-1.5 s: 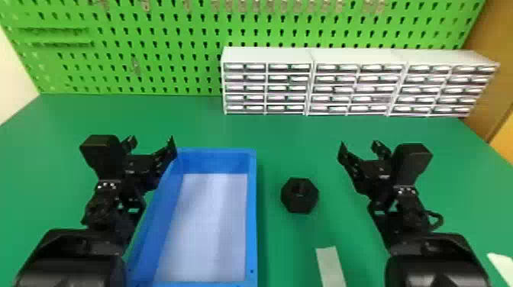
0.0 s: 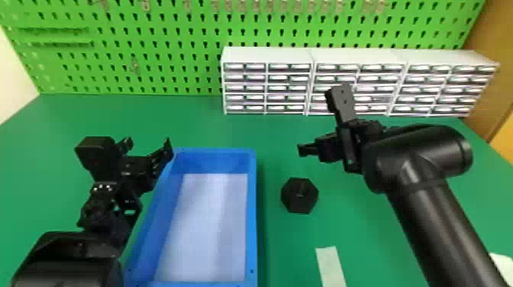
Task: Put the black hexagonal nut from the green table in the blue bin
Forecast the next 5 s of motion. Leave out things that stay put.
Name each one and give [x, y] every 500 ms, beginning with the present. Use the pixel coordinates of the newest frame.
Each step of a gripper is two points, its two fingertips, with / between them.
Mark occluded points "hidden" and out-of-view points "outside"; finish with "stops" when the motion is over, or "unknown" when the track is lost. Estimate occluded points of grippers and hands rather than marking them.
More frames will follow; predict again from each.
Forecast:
black hexagonal nut: [300, 196] [300, 196] [300, 196] [300, 196] [300, 196] [300, 194] [300, 192] [301, 189] [302, 172] [299, 147] [276, 132]
robot's left gripper: [132, 137]/[167, 138] [132, 138]/[167, 138] [132, 138]/[167, 138] [132, 137]/[167, 137] [132, 136]/[167, 136] [132, 136]/[167, 136] [131, 136]/[167, 137] [131, 136]/[167, 137] [131, 137]/[167, 137] [127, 135]/[163, 136] [120, 134]/[157, 134]
robot's right gripper: [299, 148]/[323, 140] [303, 169]/[324, 159] [300, 180]/[321, 169] [299, 184]/[319, 173] [299, 188]/[319, 176] [300, 189]/[316, 180] [303, 188]/[309, 183] [305, 184]/[311, 181] [311, 171]/[316, 167] [307, 138]/[313, 134] [282, 122]/[288, 117]

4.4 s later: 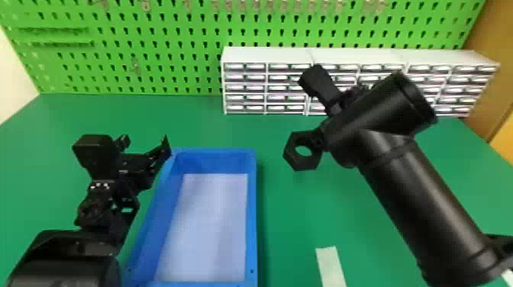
black hexagonal nut: [303, 151] [284, 131] [244, 138] [210, 158] [198, 190] [196, 211] [194, 215] stops
robot's right gripper: [309, 144]/[314, 140] [290, 123]/[295, 118] [248, 129]/[253, 124] [214, 148]/[219, 142] [202, 179]/[206, 173] [200, 200]/[205, 194] [199, 206]/[203, 200] [195, 216]/[211, 193] [196, 214]/[215, 187] [199, 190]/[220, 166] [214, 148]/[238, 129]

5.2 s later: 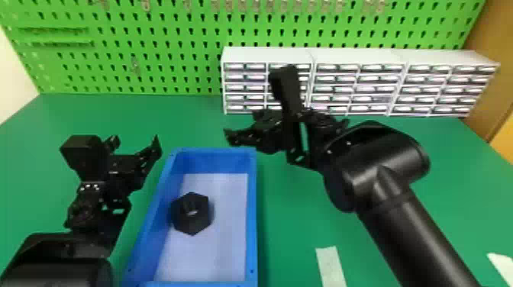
robot's left gripper: [119, 136]/[155, 136] [117, 135]/[154, 135] [117, 135]/[154, 135] [116, 134]/[153, 134] [119, 134]/[156, 134] [137, 139]/[172, 139] [137, 137]/[172, 137] [137, 133]/[172, 134] [139, 128]/[174, 129] [139, 131]/[174, 132] [131, 128]/[167, 129]
robot's right gripper: [228, 128]/[254, 112] [270, 103]/[299, 94] [291, 105]/[323, 99] [309, 118]/[341, 115] [315, 137]/[348, 137] [334, 141]/[367, 144] [336, 146]/[370, 146] [333, 142]/[367, 141] [330, 137]/[364, 135] [333, 141]/[367, 140] [334, 141]/[368, 140]

